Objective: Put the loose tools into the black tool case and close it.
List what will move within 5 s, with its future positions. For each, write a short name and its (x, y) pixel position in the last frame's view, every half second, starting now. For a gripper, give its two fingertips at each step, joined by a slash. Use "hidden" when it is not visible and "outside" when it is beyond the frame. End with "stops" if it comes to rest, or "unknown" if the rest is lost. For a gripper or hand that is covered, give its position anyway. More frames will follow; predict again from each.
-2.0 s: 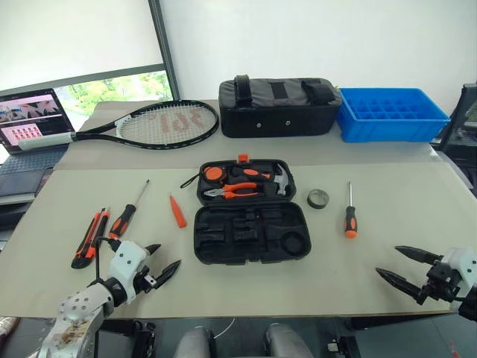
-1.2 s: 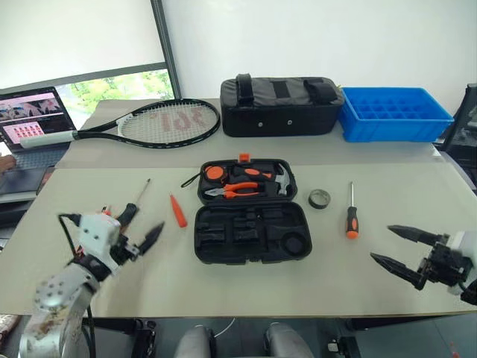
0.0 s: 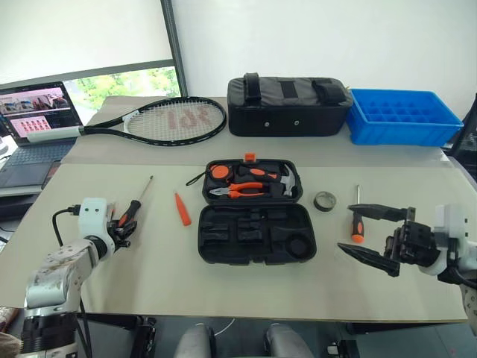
black and orange screwdriver: (133, 208) (141, 186) (250, 181) (248, 212) (245, 211) (245, 212) (246, 212) (245, 213) (243, 213) stops
black and orange screwdriver: (358, 216) (360, 216) (360, 216) (360, 216) (361, 216) (362, 216) (362, 216) (360, 216) (357, 215) (357, 216) (334, 196)
left gripper: (116, 222)/(137, 222) (130, 200)/(144, 201) (230, 183)/(233, 192) (224, 208)/(224, 218) (225, 201)/(226, 218) (236, 193)/(238, 212) (251, 199)/(250, 209) (252, 203)/(249, 211) (242, 198)/(240, 215) (231, 194)/(228, 230) (205, 197)/(208, 236)
right gripper: (347, 207)/(337, 243) (353, 210)/(341, 245) (366, 207)/(349, 239) (390, 219)/(368, 249) (392, 218)/(369, 249) (390, 215)/(368, 247) (389, 216)/(367, 247) (385, 216)/(360, 240) (375, 215)/(350, 227) (368, 220)/(353, 226) (344, 202)/(337, 209)

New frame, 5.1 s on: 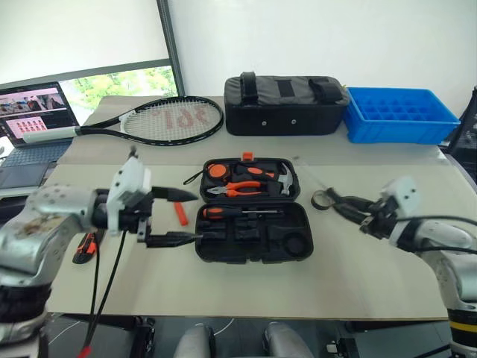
black and orange screwdriver: (328, 191) (273, 223) (268, 221) (265, 220) (265, 220) (264, 222) (266, 222) (269, 222) stops
orange and black utility knife: (92, 234) hidden hidden hidden (94, 233) (94, 233) (96, 231) (100, 228) stops
left gripper: (199, 198)/(203, 236) (176, 214)/(185, 252) (174, 211)/(185, 249) (176, 208)/(187, 247) (178, 207)/(189, 245) (177, 207)/(188, 246) (168, 203)/(186, 223) (159, 197)/(186, 193) (173, 204)/(194, 204) (175, 207)/(185, 207) (171, 209)/(179, 211)
right gripper: (339, 197)/(333, 205) (282, 216)/(287, 229) (278, 203)/(279, 225) (274, 194)/(272, 220) (263, 207)/(263, 218) (259, 213)/(261, 219) (280, 202)/(278, 218) (316, 187)/(308, 217) (342, 185)/(332, 218) (344, 184)/(336, 217) (344, 186)/(338, 220)

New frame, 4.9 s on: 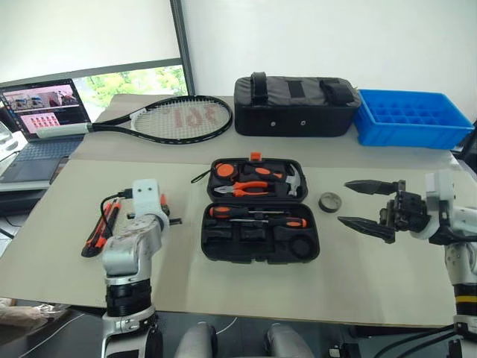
orange voltage tester pen: (164, 207) (226, 201) (242, 219) (242, 222) (242, 225) (238, 227) stops
left gripper: (159, 211)/(168, 211) (218, 198)/(223, 210) (233, 213)/(233, 223) (235, 216)/(234, 226) (237, 219)/(235, 229) (238, 221)/(236, 232) (240, 216)/(239, 238) (244, 197)/(245, 216) (203, 190)/(204, 196) (109, 199)/(116, 202) (84, 232)/(102, 229)
right gripper: (344, 184)/(337, 218) (347, 193)/(344, 228) (356, 209)/(352, 243) (357, 209)/(352, 244) (358, 210)/(352, 245) (359, 210)/(352, 245) (359, 210)/(352, 245) (359, 209)/(352, 244) (353, 205)/(347, 242) (344, 197)/(339, 235) (340, 196)/(338, 233)

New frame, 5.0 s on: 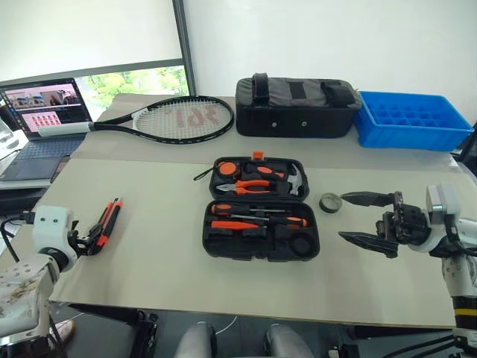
orange and black utility knife: (104, 227) (105, 227) (111, 221) (204, 208) (250, 240) (245, 242) stops
left gripper: (84, 232)/(102, 229) (91, 233)/(116, 234) (101, 226)/(121, 230) (192, 205)/(200, 220) (230, 234)/(231, 250) (229, 232)/(230, 251) (232, 225)/(231, 249) (249, 227)/(249, 241) (262, 228)/(264, 236) (263, 239)/(262, 247) (264, 239)/(262, 245)
right gripper: (340, 196)/(338, 233) (340, 195)/(337, 231) (341, 199)/(338, 235) (348, 205)/(345, 242) (356, 215)/(351, 251) (357, 215)/(351, 251) (359, 213)/(352, 249) (359, 213)/(352, 249) (359, 214)/(351, 250) (357, 213)/(349, 249) (355, 211)/(347, 247)

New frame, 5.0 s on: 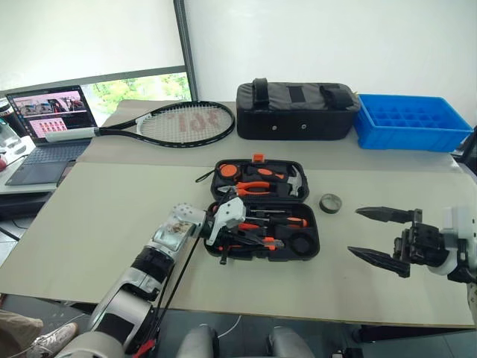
black tape roll: (331, 203) (328, 202) (326, 202) (324, 207) (322, 212) (307, 228) (299, 237) stops
left gripper: (264, 239)/(262, 245) (255, 223)/(254, 236) (224, 178)/(221, 219) (222, 187)/(222, 228) (220, 195)/(223, 238) (221, 198)/(224, 240) (211, 191)/(218, 223) (185, 170)/(203, 177) (199, 170)/(205, 174) (203, 173)/(205, 179) (205, 171)/(206, 178)
right gripper: (355, 211)/(347, 247) (353, 206)/(344, 239) (339, 197)/(328, 223) (331, 205)/(324, 224) (324, 214)/(319, 226) (306, 230)/(307, 247) (306, 216)/(302, 239) (315, 172)/(299, 183) (303, 176)/(302, 181) stops

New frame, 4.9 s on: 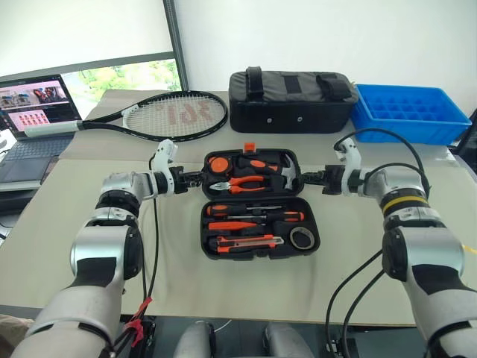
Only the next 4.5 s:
black plastic tool case: (257, 205) (257, 191) (261, 205) (259, 218) (258, 220) (249, 196) stops
left gripper: (205, 174)/(206, 181) (204, 161)/(205, 167) (204, 180)/(205, 186) (186, 191)/(189, 212) (220, 172)/(218, 200) (231, 186)/(234, 209) (240, 186)/(243, 208) (244, 186)/(248, 209) (243, 186)/(245, 208) (185, 212)/(196, 229)
right gripper: (300, 175)/(300, 181) (310, 172)/(309, 178) (316, 185)/(313, 191) (346, 224)/(341, 237) (300, 259)/(298, 277) (300, 193)/(292, 205) (287, 209)/(276, 219) (279, 211)/(269, 220) (283, 212)/(272, 219) (325, 212)/(310, 231)

